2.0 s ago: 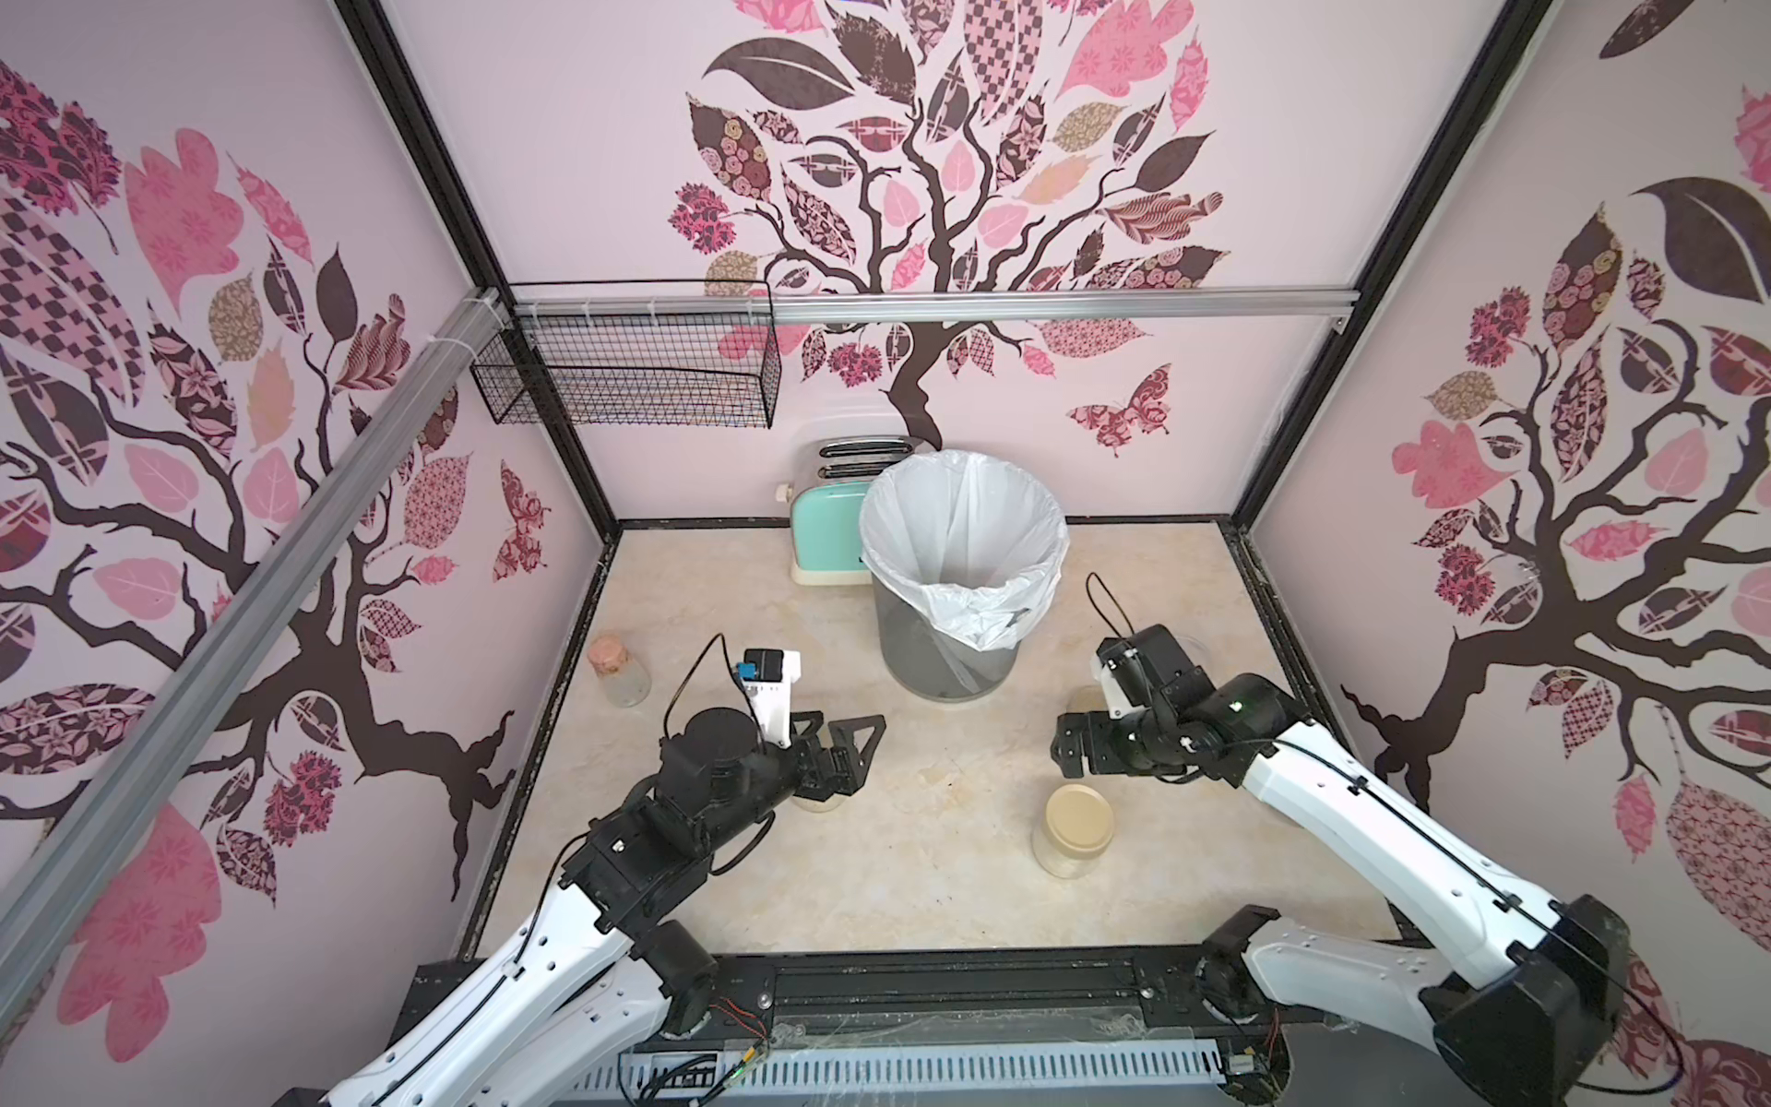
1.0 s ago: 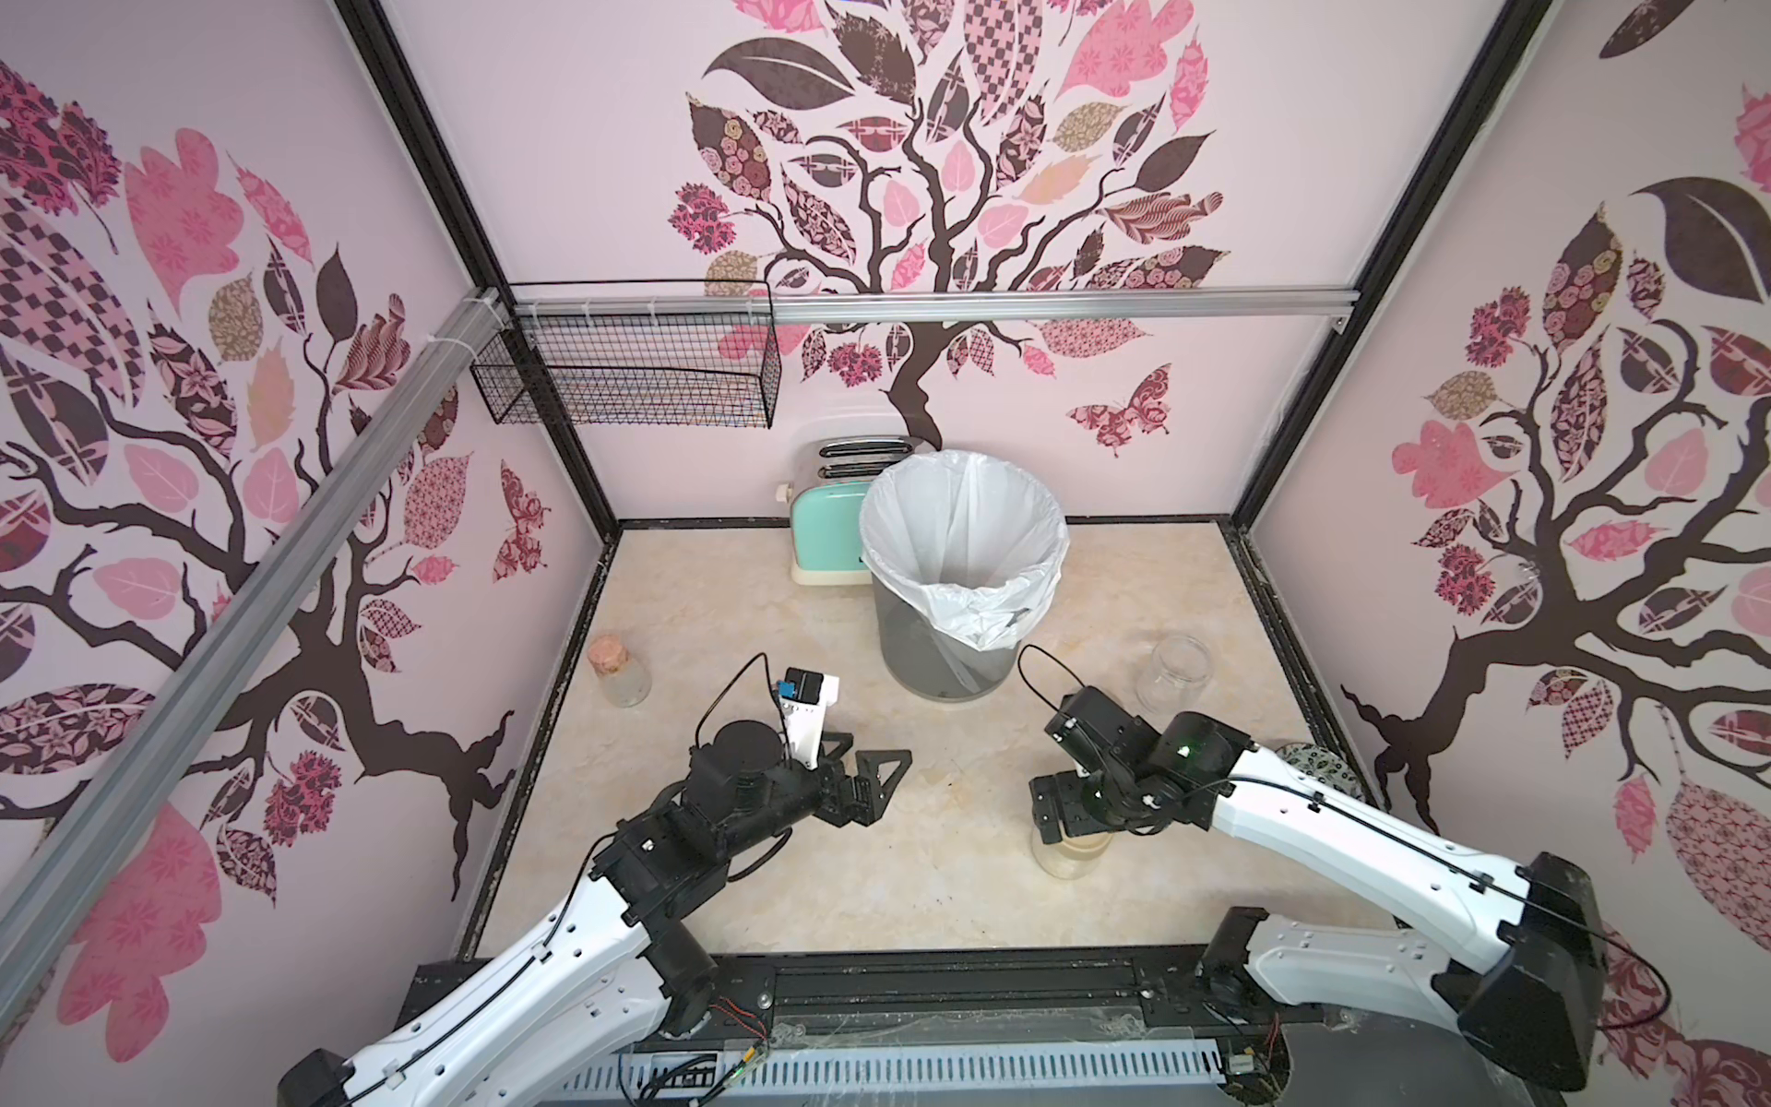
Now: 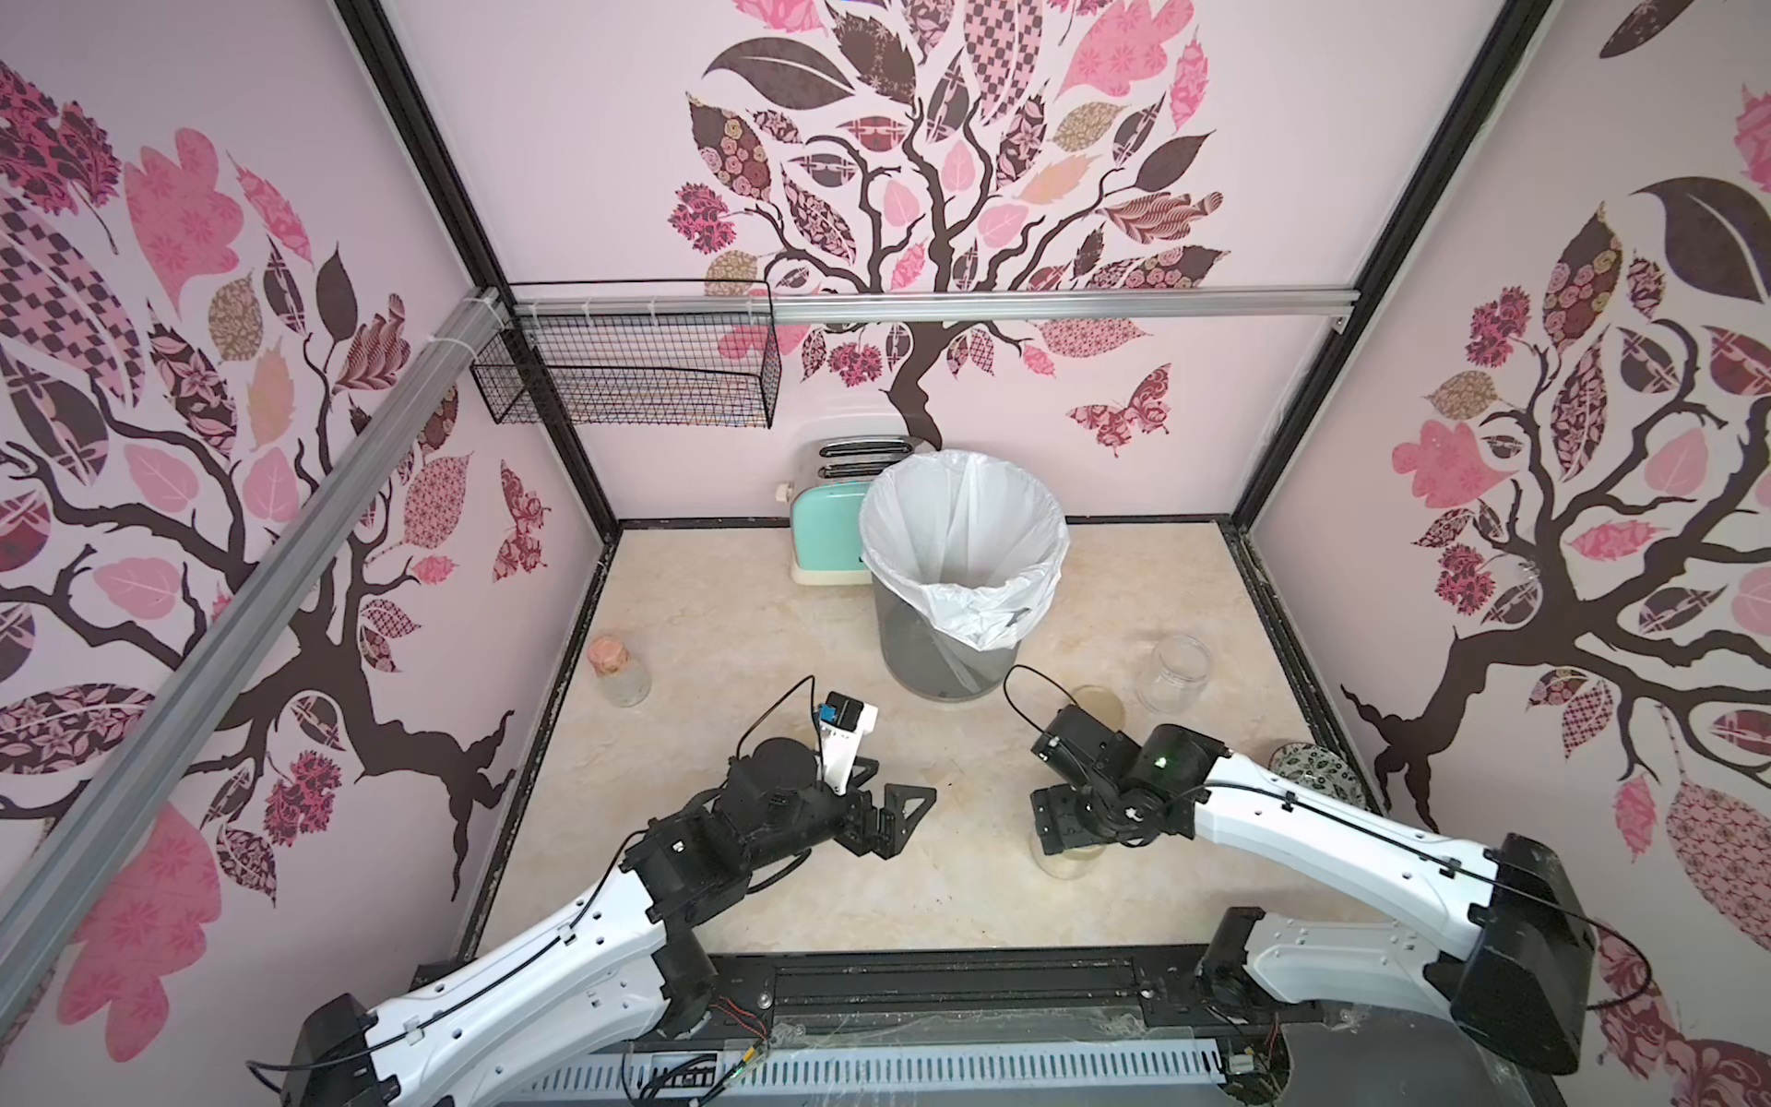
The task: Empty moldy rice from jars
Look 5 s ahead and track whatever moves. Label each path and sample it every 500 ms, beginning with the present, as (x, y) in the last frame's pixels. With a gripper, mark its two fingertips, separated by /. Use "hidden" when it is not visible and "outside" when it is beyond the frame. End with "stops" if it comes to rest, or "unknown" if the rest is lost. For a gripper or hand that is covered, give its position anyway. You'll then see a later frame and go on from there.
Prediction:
glass jar of rice: (1068, 836) (1047, 827) (1027, 819) (1010, 769) (999, 756) (993, 758) (993, 758) (996, 754) (996, 753) (985, 753) (957, 736)
beige jar lid: (1079, 816) (1061, 805) (1043, 794) (1035, 744) (1029, 731) (1027, 731) (1027, 728) (1031, 723) (1032, 722) (1018, 722) (982, 708)
robot's left gripper: (883, 769)/(936, 799) (899, 781)/(949, 825) (929, 799)/(966, 866) (970, 769)/(1002, 843) (967, 737)/(1004, 810) (984, 711)/(1021, 789) (988, 717)/(1022, 797) (989, 715)/(1022, 789) (990, 719)/(1021, 788) (977, 724)/(1011, 789) (956, 720)/(993, 778)
robot's right gripper: (1041, 829)/(1106, 817) (1038, 829)/(1103, 817) (1016, 800)/(1078, 792) (999, 747)/(1056, 743) (994, 733)/(1048, 731) (984, 738)/(1031, 734) (984, 737)/(1029, 734) (989, 729)/(1033, 727) (990, 730)/(1034, 729) (989, 727)/(1039, 721) (996, 722)/(1044, 710)

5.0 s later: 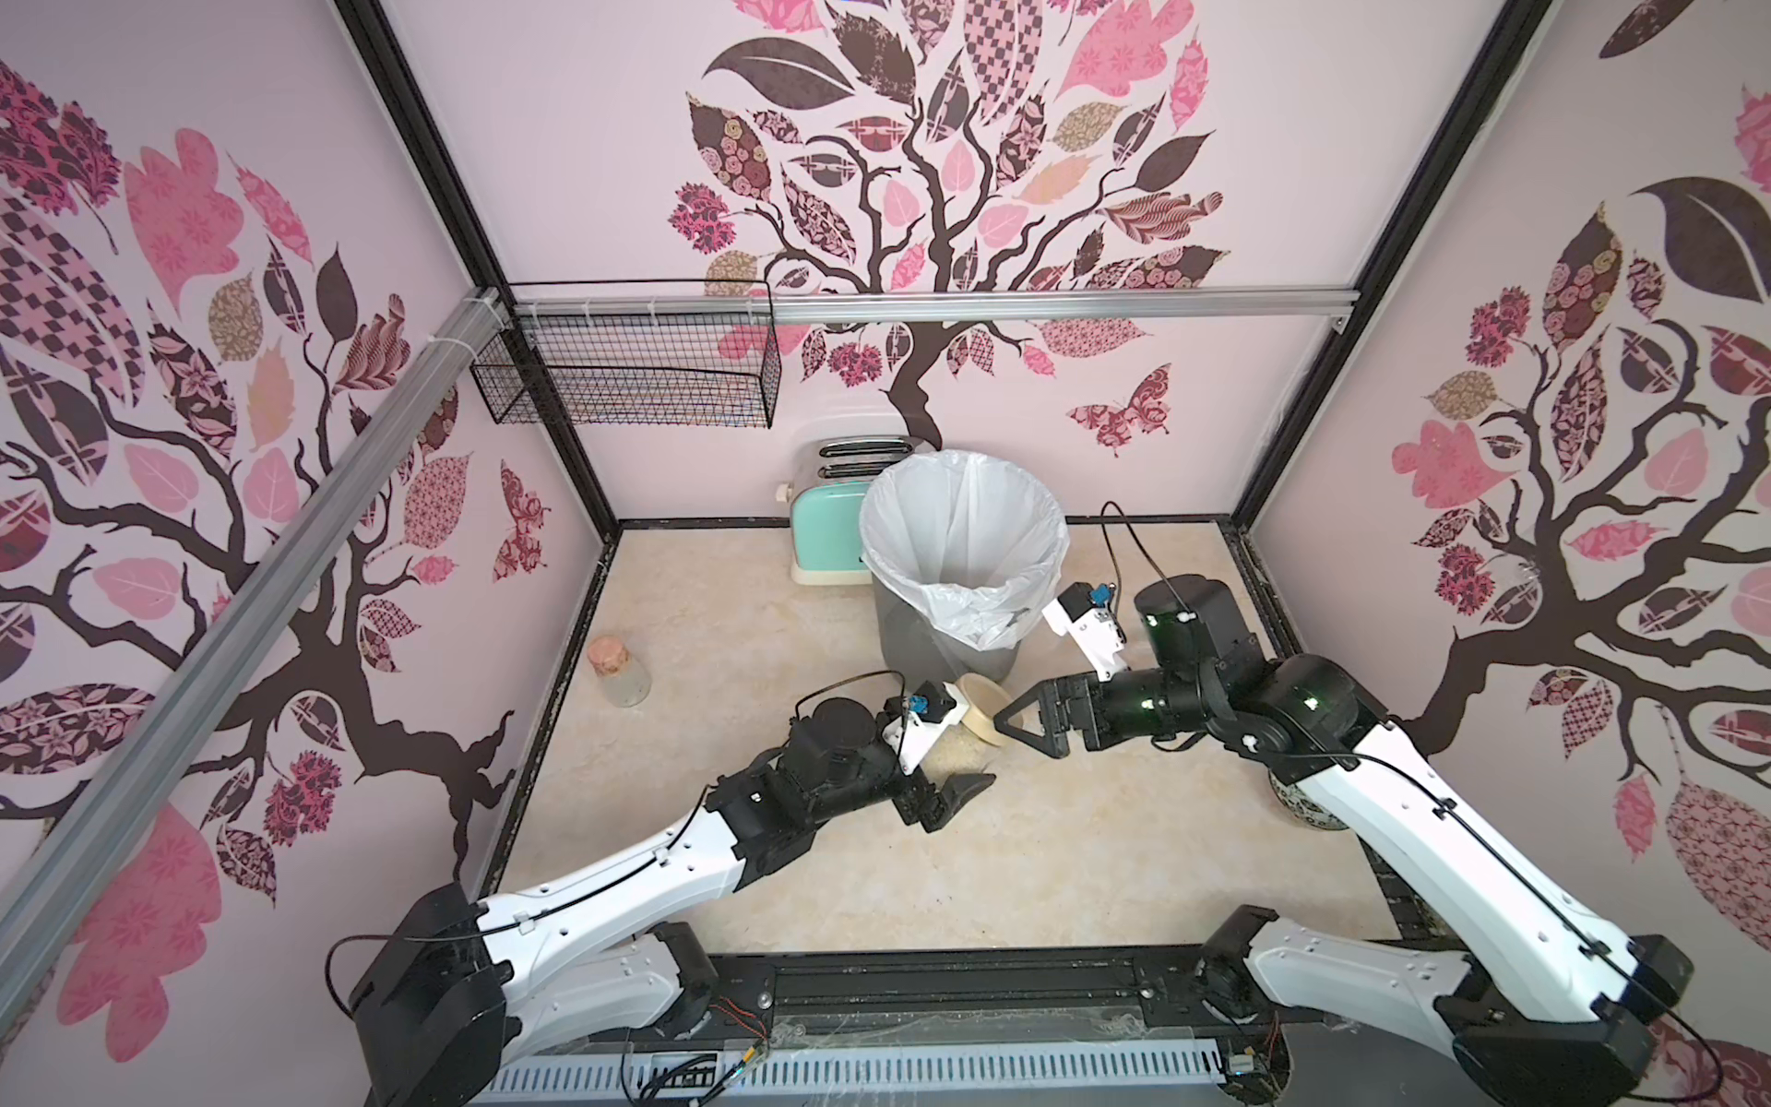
glass jar of rice: (957, 736) (963, 728) (971, 714) (976, 707) (977, 706) (977, 712) (975, 714) (972, 709) (977, 697) stops
beige jar lid: (982, 708) (988, 697) (996, 681) (1003, 676) (1005, 675) (1005, 680) (1000, 681) (994, 676) (999, 667) stops
robot's left gripper: (956, 720)/(993, 778) (965, 712)/(1002, 770) (976, 698)/(1012, 757) (984, 692)/(1020, 751) (986, 694)/(1021, 753) (983, 700)/(1017, 760) (990, 703)/(1020, 767) (989, 695)/(1019, 760) (986, 687)/(1021, 748) stops
robot's right gripper: (996, 722)/(1044, 710) (1004, 711)/(1045, 687) (988, 699)/(1026, 672) (984, 694)/(1018, 669) (982, 695)/(1014, 668) (983, 708)/(1005, 671) (985, 724)/(988, 663) (993, 741)/(997, 669) (993, 700)/(1014, 650) (986, 684)/(1012, 641) (983, 680)/(1009, 641)

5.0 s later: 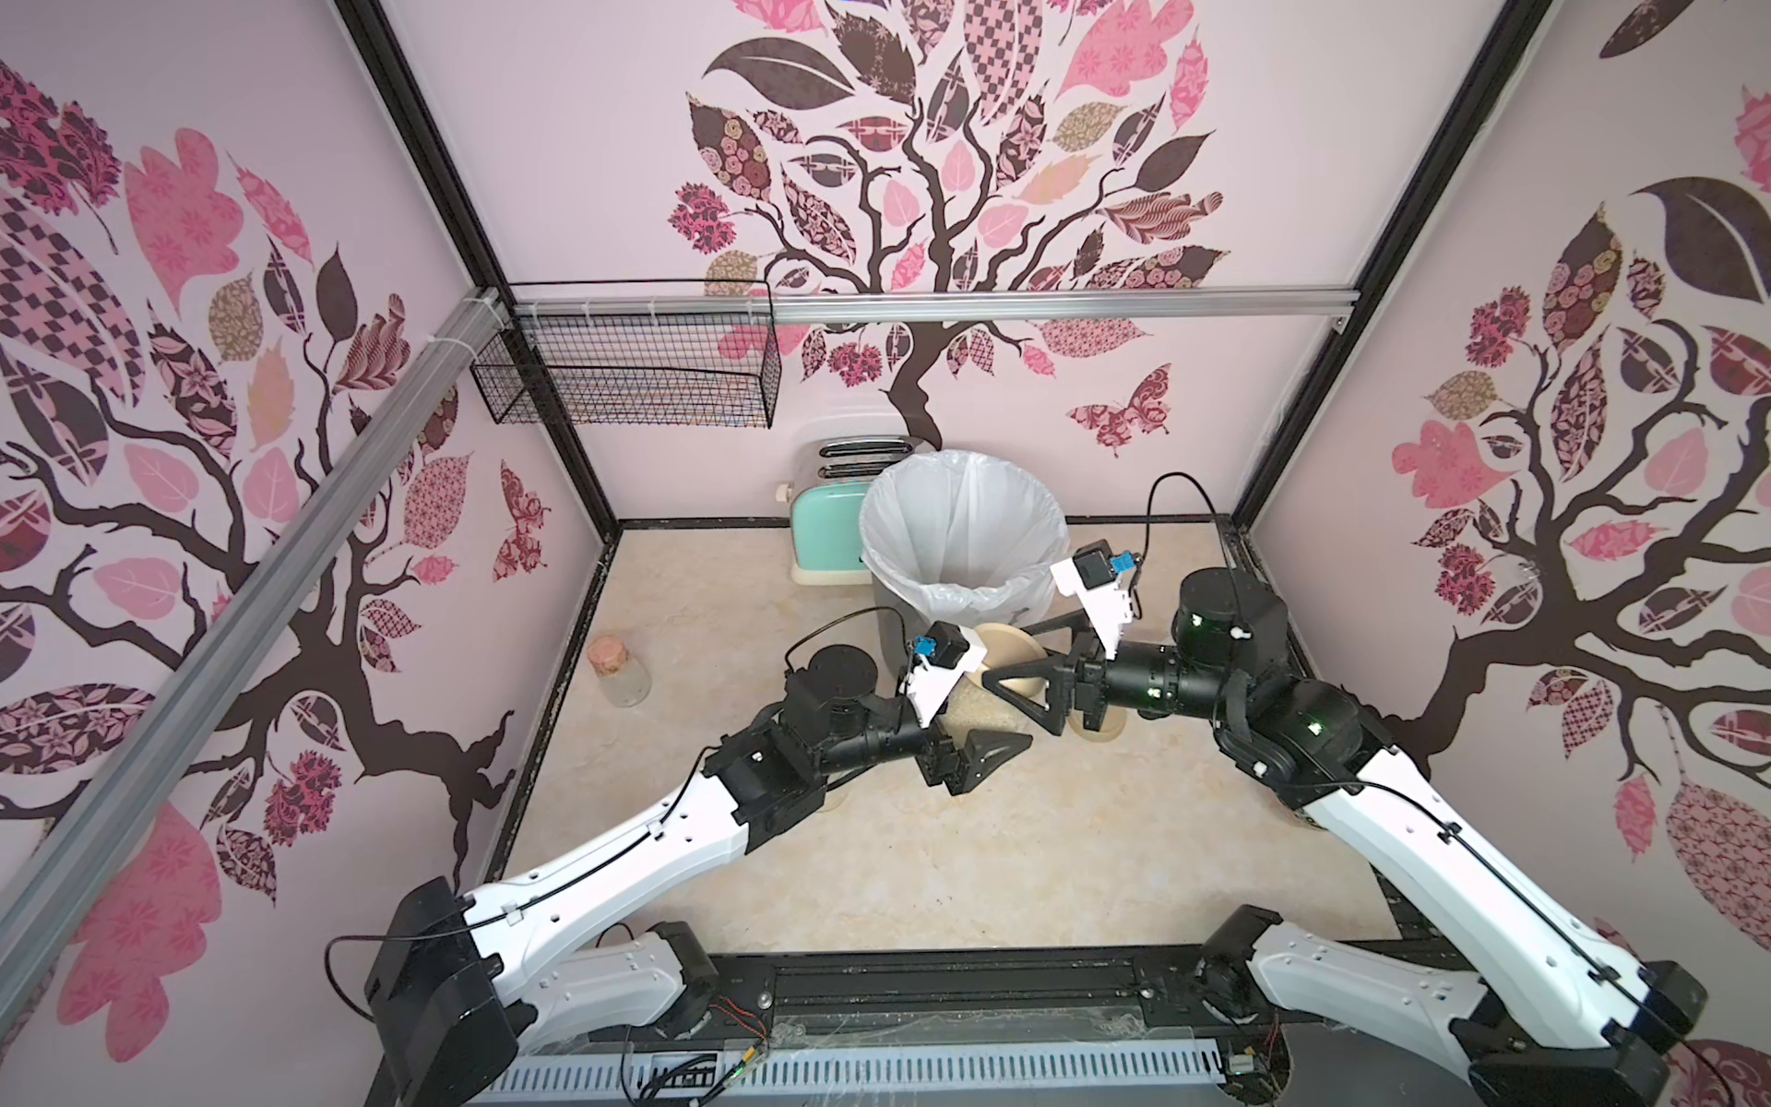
robot's right gripper: (983, 680)/(1009, 641) (984, 687)/(1001, 640) (1003, 705)/(993, 642) (1010, 727)/(993, 650) (1022, 689)/(1041, 630) (1004, 674)/(1031, 627) (991, 673)/(1019, 630) (993, 677)/(1014, 628) (1011, 698)/(1001, 636) (1027, 700)/(1028, 631) (1019, 666)/(1043, 620)

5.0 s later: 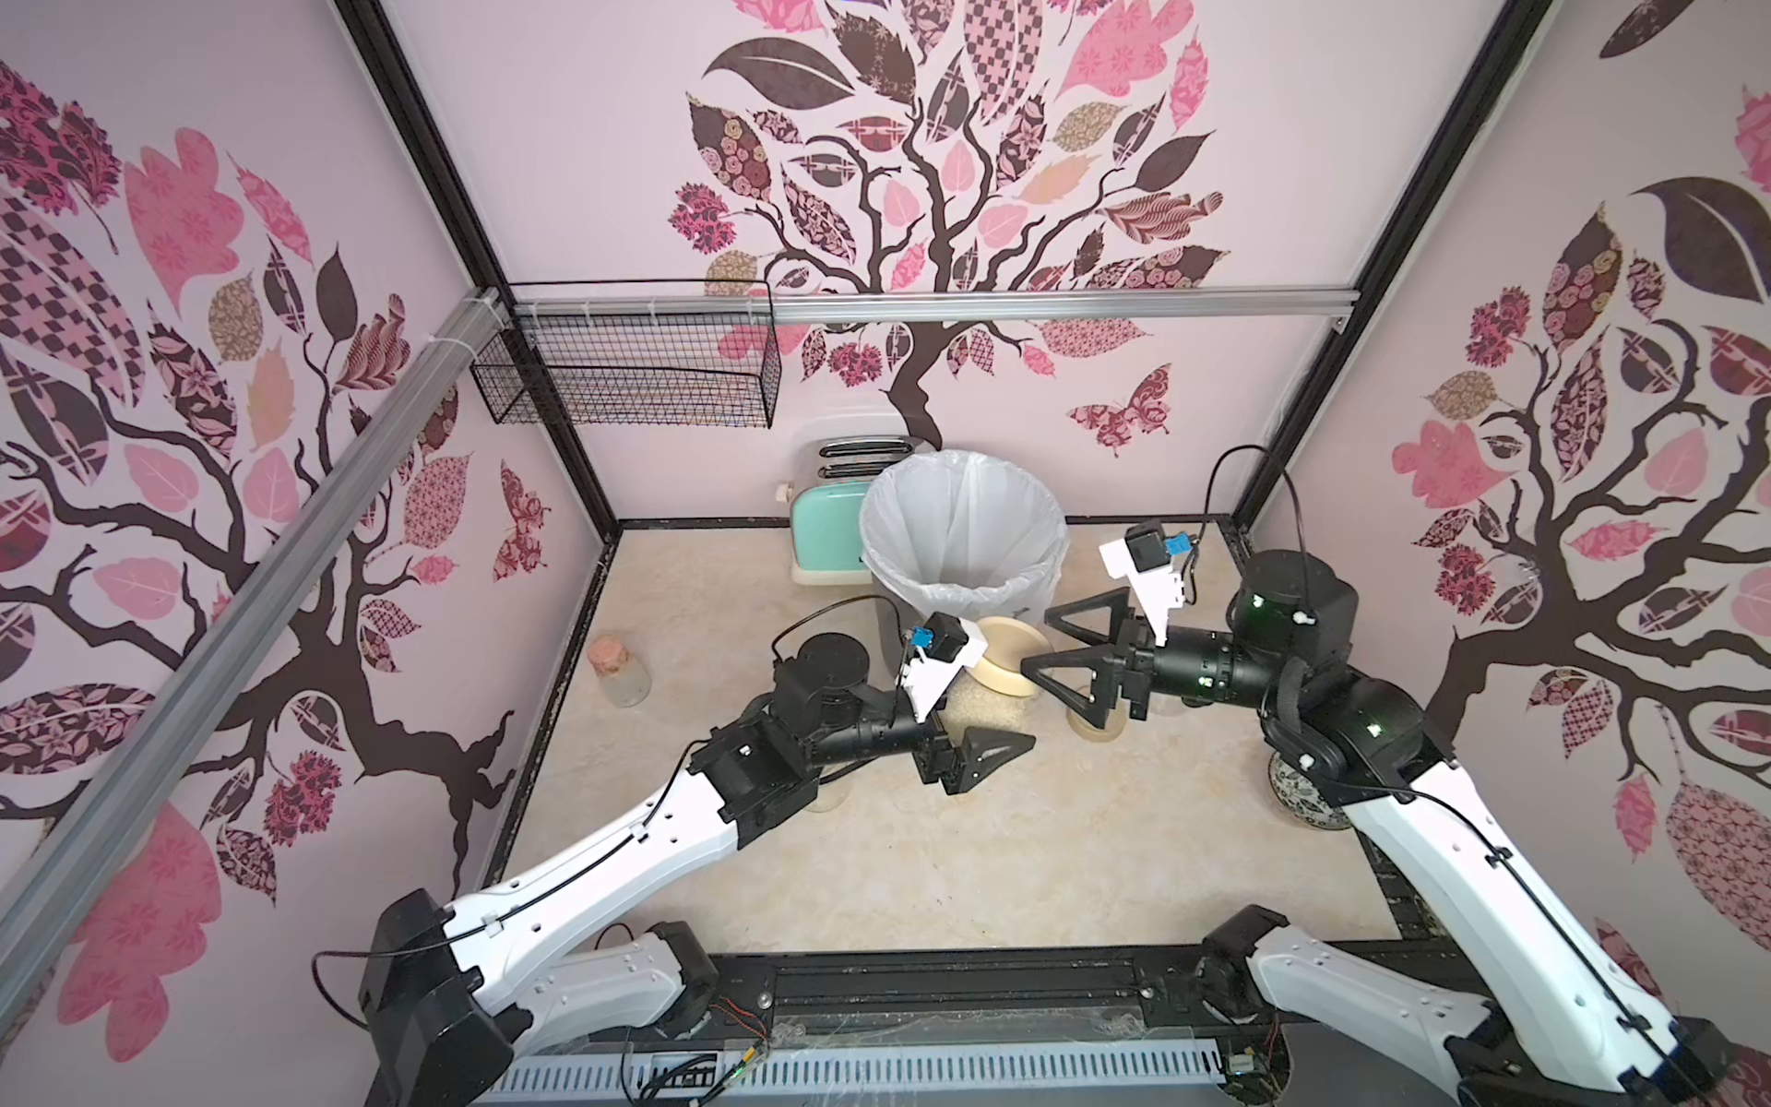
robot's right gripper: (1021, 667)/(1045, 619) (1001, 667)/(1034, 624) (999, 669)/(1034, 628) (995, 669)/(1025, 633) (1010, 696)/(1016, 638) (1015, 706)/(996, 640) (1024, 702)/(1028, 632) (1020, 658)/(1043, 617) (999, 659)/(1034, 620) (997, 663)/(1035, 627) (997, 665)/(1020, 621)

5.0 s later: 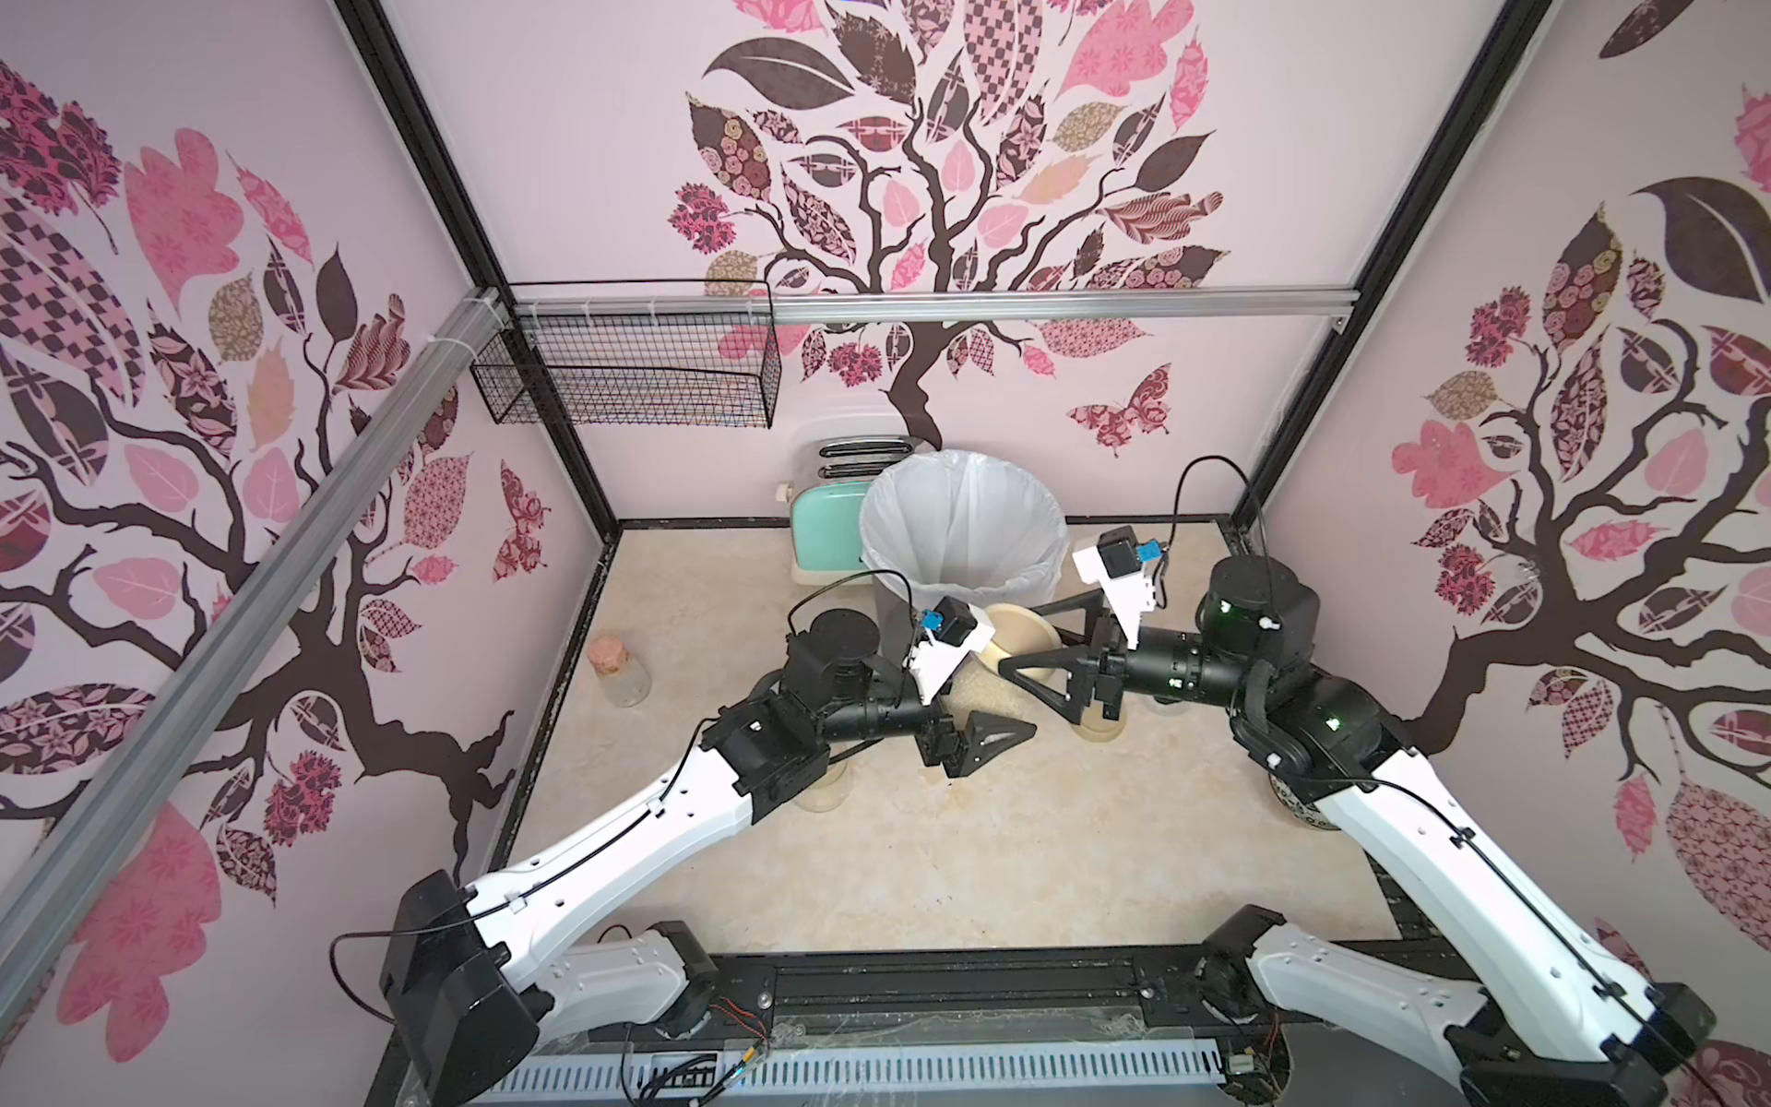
robot's right gripper: (1000, 667)/(1020, 621) (1014, 696)/(1003, 631) (1016, 714)/(1003, 640) (1035, 681)/(1045, 621) (1024, 672)/(1041, 620) (1011, 668)/(1044, 619) (1020, 673)/(1063, 626) (1042, 671)/(1095, 629) (1027, 685)/(1056, 634) (997, 665)/(1021, 619) (996, 670)/(1012, 619)

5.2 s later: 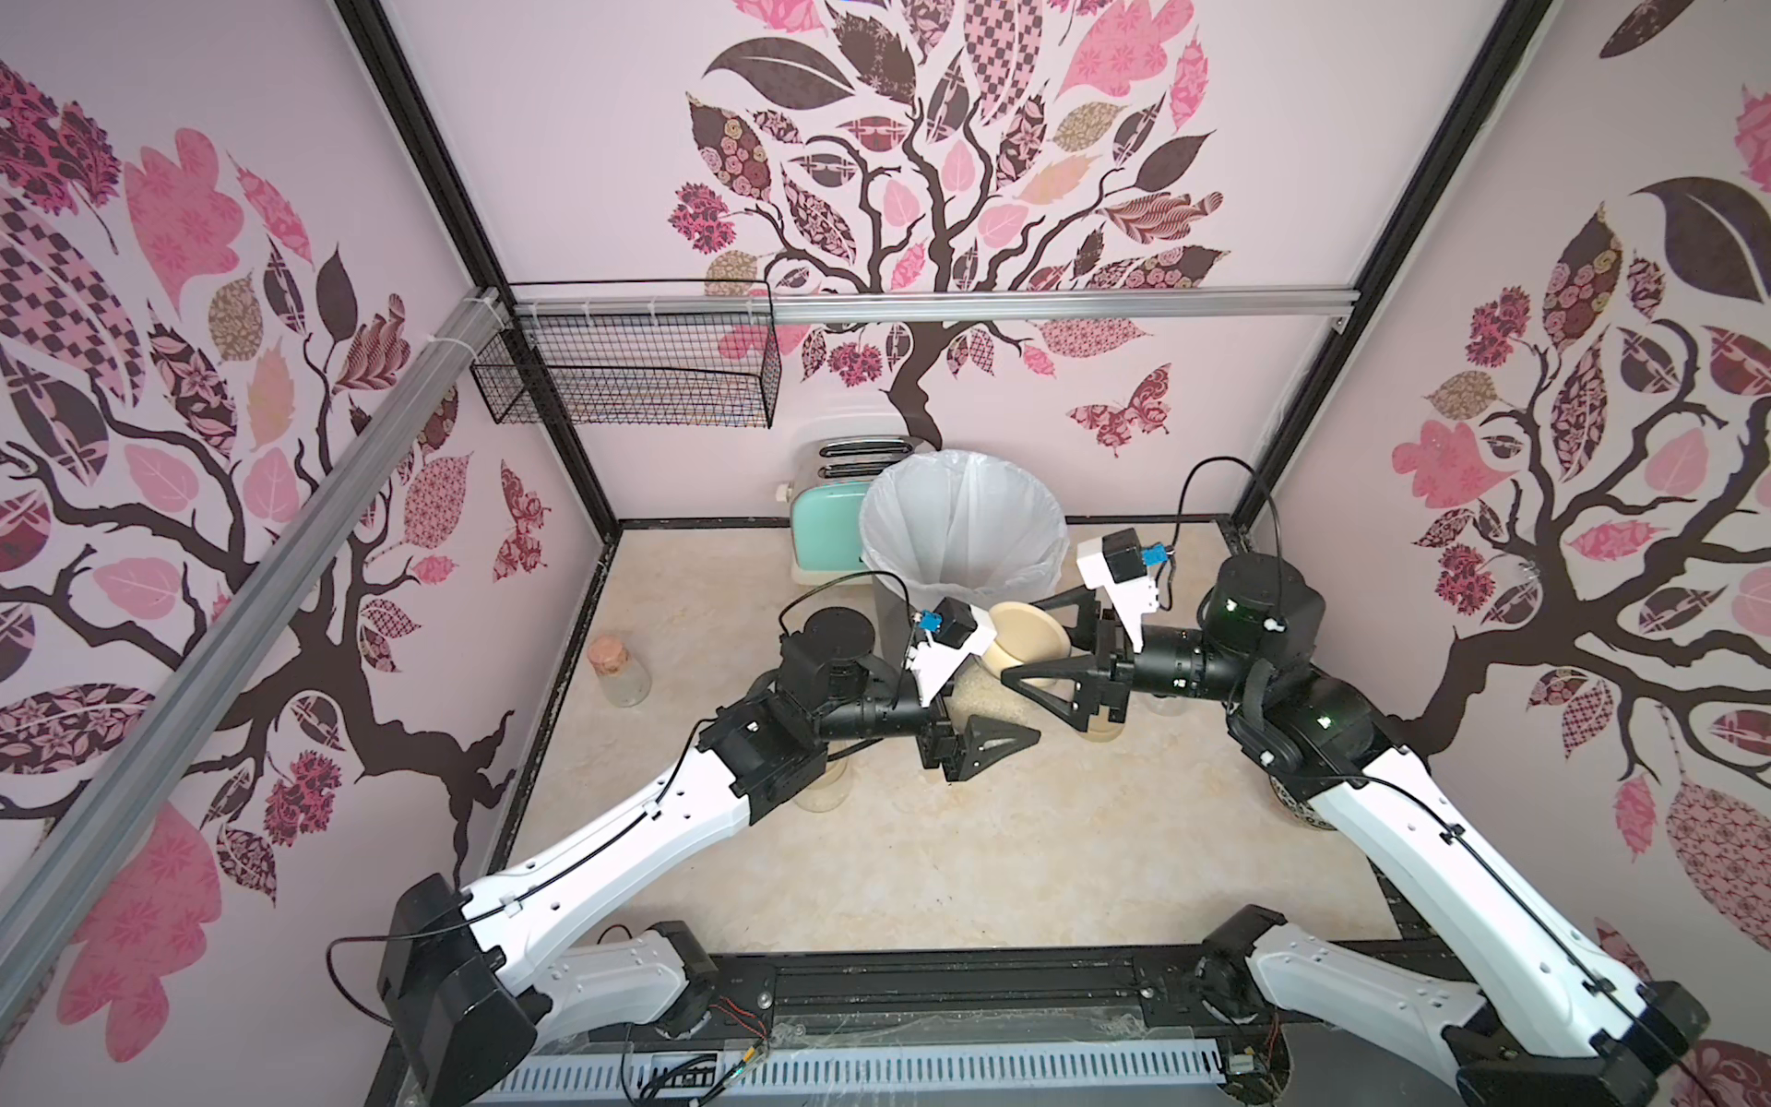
beige jar lid: (1027, 642) (1021, 645) (1027, 650) (1049, 643) (1071, 635) (1082, 658) (1073, 723) (1065, 777) stops
robot's left gripper: (1010, 668)/(1037, 731) (1009, 675)/(1033, 738) (1012, 677)/(1035, 743) (1008, 670)/(1033, 734) (1003, 662)/(1030, 726) (986, 658)/(1015, 724) (986, 659)/(1015, 725) stops
robot's right gripper: (1002, 677)/(1011, 619) (1010, 690)/(995, 622) (1022, 692)/(999, 621) (1033, 681)/(1010, 611) (1060, 641)/(1050, 573) (1066, 682)/(1088, 638) (1062, 738)/(1100, 726) (1043, 780)/(1091, 775) (1033, 784)/(1086, 781) (1018, 770)/(1079, 771) (1041, 717)/(1106, 716)

